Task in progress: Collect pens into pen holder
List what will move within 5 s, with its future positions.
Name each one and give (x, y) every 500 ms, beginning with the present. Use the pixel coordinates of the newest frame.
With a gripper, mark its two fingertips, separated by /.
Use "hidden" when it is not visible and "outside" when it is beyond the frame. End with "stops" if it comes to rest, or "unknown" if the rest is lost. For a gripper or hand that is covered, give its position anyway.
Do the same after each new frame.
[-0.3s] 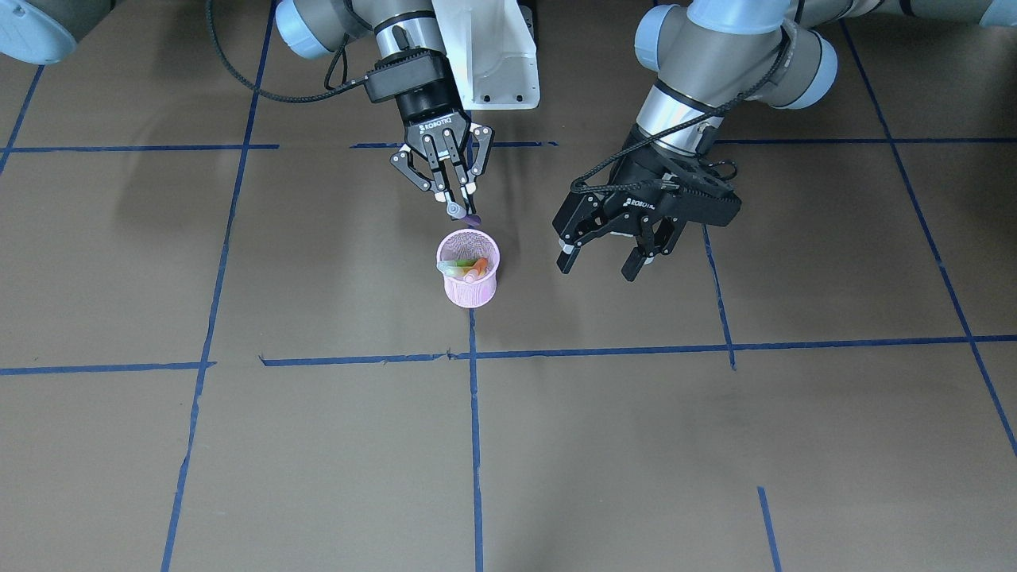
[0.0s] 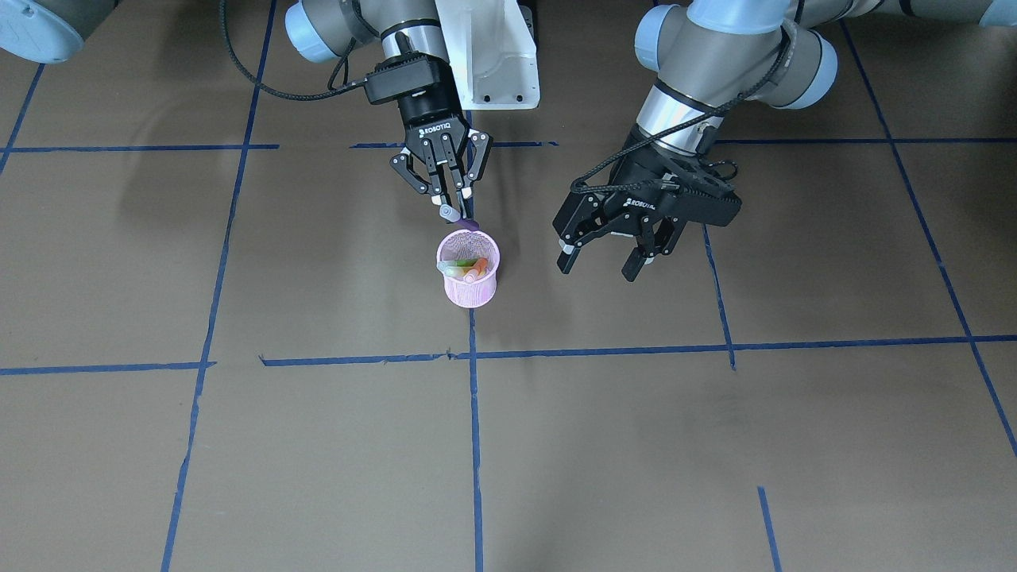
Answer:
purple pen: (459, 219) (461, 231) (462, 244) (464, 256) stops
robot's left gripper: (623, 278)/(563, 271) (623, 279)/(563, 271) (624, 280)/(563, 272) (624, 280)/(563, 272) (648, 286)/(587, 277) (744, 298)/(681, 285) (888, 285)/(824, 265) outside/(970, 239) outside outside outside
robot's right gripper: (468, 221)/(456, 224) (461, 233)/(450, 235) (463, 236)/(443, 240) (475, 225)/(428, 234) (459, 244)/(400, 256) (380, 302)/(317, 311) (239, 334)/(165, 343) (50, 320)/outside outside outside outside

